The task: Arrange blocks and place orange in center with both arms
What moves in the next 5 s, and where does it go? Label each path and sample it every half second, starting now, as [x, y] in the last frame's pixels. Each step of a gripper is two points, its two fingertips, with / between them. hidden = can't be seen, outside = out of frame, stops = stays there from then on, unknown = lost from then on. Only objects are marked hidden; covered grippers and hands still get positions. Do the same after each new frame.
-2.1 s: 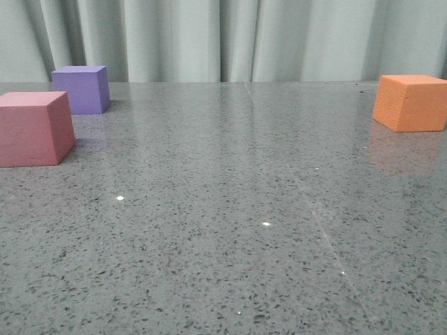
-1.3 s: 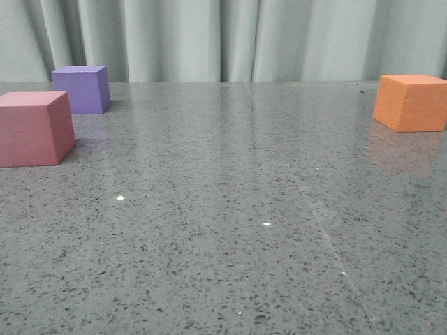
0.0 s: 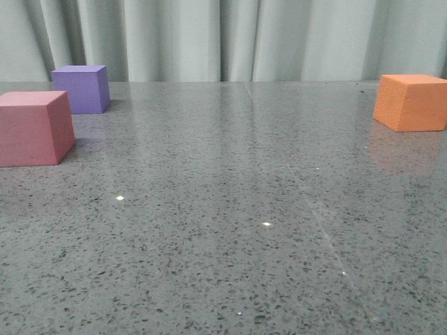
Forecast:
orange block: [411, 103] [411, 103] [411, 103] [411, 103] [411, 103] [411, 103] [411, 103] [412, 102] [406, 97] [380, 81] [293, 51]
robot's right gripper: outside outside outside outside [427, 5]/outside [407, 48]/outside [394, 71]/[439, 75] [389, 92]/[432, 96] [391, 94]/[428, 97] [355, 61]/[391, 69] [261, 38]/[301, 45]

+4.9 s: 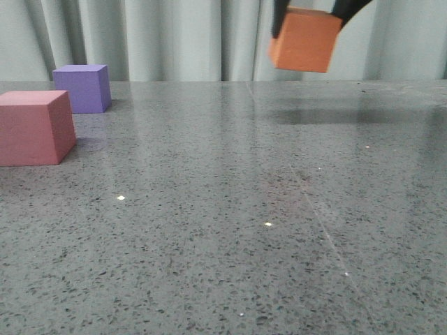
orange block: [305, 40] [247, 95] [245, 100] [243, 105] stops
robot's left gripper: outside outside outside outside outside outside outside outside outside/[206, 1] [233, 46]/[249, 63] [235, 79]/[250, 97]
robot's right gripper: [278, 30]/[318, 38] [224, 85]/[265, 92] [219, 97]/[265, 104] [213, 56]/[260, 67] outside outside outside outside stops

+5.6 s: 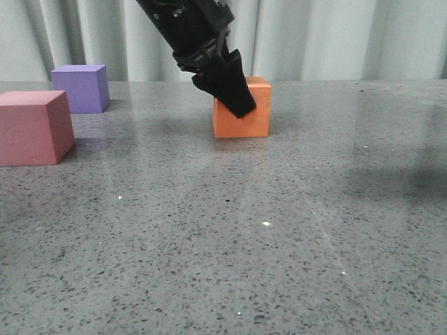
orange block: [242, 107] [204, 74] [139, 18] [47, 1] [38, 66] [57, 92] [61, 95] [61, 100] [63, 102] stops
robot's left gripper: [237, 88]/[247, 101] [237, 65]/[250, 72] [129, 10]/[154, 4] outside [20, 62]/[56, 59] [45, 89]/[78, 85] [46, 90]/[79, 88] [41, 93]/[84, 90] [32, 31]/[77, 26] outside outside

